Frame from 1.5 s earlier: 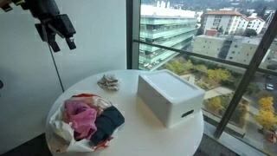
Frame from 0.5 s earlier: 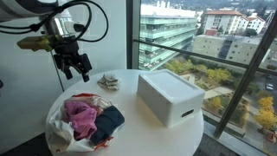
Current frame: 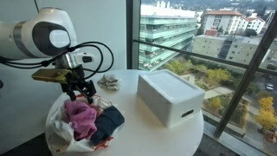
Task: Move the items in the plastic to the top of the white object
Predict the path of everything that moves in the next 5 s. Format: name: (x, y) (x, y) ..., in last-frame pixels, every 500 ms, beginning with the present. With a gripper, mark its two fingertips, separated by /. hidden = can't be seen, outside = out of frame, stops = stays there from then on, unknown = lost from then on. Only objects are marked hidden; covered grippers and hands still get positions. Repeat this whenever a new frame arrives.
pink cloth: (80, 119) (82, 120) (83, 121) (86, 118) (89, 108) (102, 89) (125, 63) (156, 55) (171, 67) (167, 88) (167, 88)
white and red plastic bag: (83, 123) (83, 123) (84, 124) (85, 123) (86, 120) (87, 118) stops
gripper: (91, 102)/(75, 100) (91, 115)/(75, 113) (95, 118)/(82, 117) (92, 116)/(89, 116) (93, 102)/(92, 102) (101, 72)/(100, 72) (124, 44)/(124, 45) (156, 34)/(155, 35) (166, 52)/(165, 52) (154, 51)/(148, 50) (128, 66)/(119, 63)

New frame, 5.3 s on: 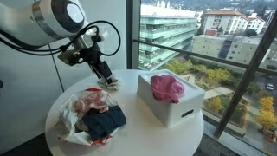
peach cloth: (92, 107) (92, 107) (92, 107) (92, 107) (92, 108) (92, 110) (96, 104) (104, 92) (114, 80) (135, 65) (155, 55)
dark navy cloth: (104, 122) (104, 122) (104, 122) (104, 122) (104, 122) (104, 123) (105, 123) (105, 123) (106, 123) (110, 126) (117, 131)
gripper: (111, 83)/(102, 78) (97, 105)/(85, 100) (92, 112)/(79, 109) (97, 115)/(83, 112) (97, 116)/(88, 115) (93, 116)/(92, 116) (98, 103)/(97, 103) (108, 72)/(107, 72) (125, 44)/(124, 44) (147, 23)/(146, 23) (167, 10)/(166, 10)

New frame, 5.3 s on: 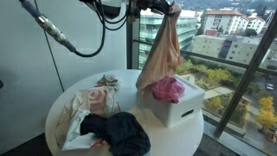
peach cloth: (161, 54) (155, 76) (154, 83) stops
gripper: (174, 14)/(173, 14) (168, 49)/(167, 49) (163, 69)/(162, 68) (152, 60)/(148, 60) (127, 73)/(122, 71) (118, 106)/(111, 96) (124, 122)/(112, 110) (126, 127)/(112, 114) (126, 124)/(112, 113) (130, 135)/(117, 123) (126, 148)/(118, 137)

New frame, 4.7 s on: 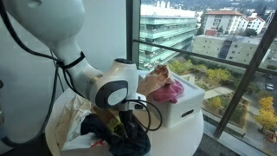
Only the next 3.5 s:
dark navy cloth: (119, 133) (120, 133) (123, 132) (140, 103) (141, 75) (147, 70) (155, 73) (161, 75)
white and red plastic bag: (87, 118) (88, 119) (90, 120) (108, 119) (116, 116) stops
gripper: (129, 140)/(118, 128) (126, 147)/(119, 138) (130, 135)/(128, 133) (143, 99)/(140, 97) (140, 61)/(138, 60) (151, 34)/(149, 33) (167, 50)/(166, 49) (165, 76)/(160, 73)

